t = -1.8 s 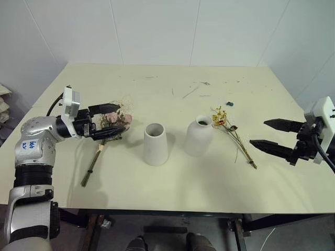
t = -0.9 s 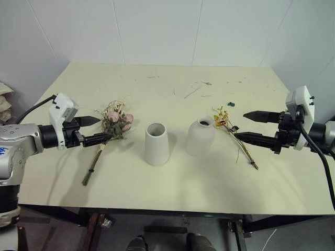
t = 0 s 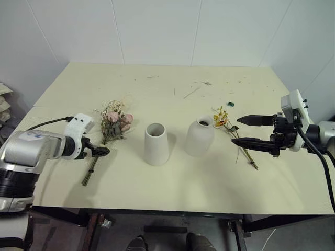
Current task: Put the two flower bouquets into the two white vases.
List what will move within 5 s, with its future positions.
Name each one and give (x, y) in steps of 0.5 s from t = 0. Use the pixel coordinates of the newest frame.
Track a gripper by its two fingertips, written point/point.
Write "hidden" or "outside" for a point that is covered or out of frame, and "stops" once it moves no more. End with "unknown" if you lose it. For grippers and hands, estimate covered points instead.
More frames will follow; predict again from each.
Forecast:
pink rose bouquet: (110, 132) (110, 132) (117, 109) (124, 56) (120, 31) (130, 38) (147, 51) (156, 62) (173, 86) (180, 91) (180, 91)
left gripper: (96, 147)/(110, 151) (102, 148)/(109, 151) (112, 129)/(115, 131) (129, 81)/(132, 83) (139, 59)/(141, 61) (149, 72)/(151, 73) (159, 94)/(161, 96) (162, 108)/(164, 112) (162, 109)/(166, 125) (147, 102)/(149, 123) (135, 96)/(136, 118)
right gripper: (237, 120)/(231, 140) (241, 120)/(235, 141) (245, 119)/(238, 141) (252, 120)/(242, 142) (258, 122)/(246, 144) (260, 123)/(248, 145) (263, 123)/(250, 145) (264, 124)/(251, 145) (265, 124)/(251, 145) (264, 126)/(250, 148) (265, 130)/(250, 150)

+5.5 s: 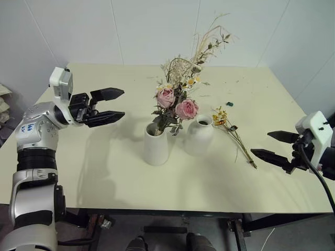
yellow flower bouquet: (231, 132) (231, 132) (231, 132) (231, 132) (231, 132) (231, 132) (234, 120) (239, 85) (231, 46) (218, 62) (206, 77)
left gripper: (125, 92)/(125, 113) (125, 101)/(125, 122) (128, 110)/(127, 132) (132, 110)/(133, 130) (137, 108)/(142, 124) (142, 105)/(151, 119) (146, 104)/(155, 118) stops
right gripper: (267, 133)/(250, 150) (261, 137)/(244, 148) (250, 143)/(235, 149) (245, 145)/(231, 149) (244, 145)/(230, 149) (243, 145)/(229, 148) (243, 138)/(238, 140) (246, 110)/(244, 112) (233, 80)/(230, 81) (223, 89)/(217, 92) (213, 99)/(204, 102)

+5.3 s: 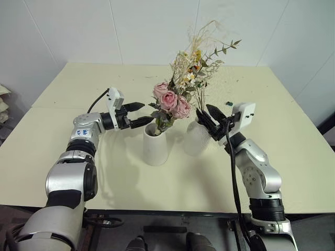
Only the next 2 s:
left gripper: (145, 105)/(154, 118) (144, 104)/(154, 118) (143, 104)/(153, 117) (142, 103)/(152, 117) (116, 118)/(118, 134)
right gripper: (206, 105)/(196, 109) (222, 110)/(206, 118) (240, 117)/(221, 127) (257, 124)/(236, 136) (261, 142)/(248, 161)

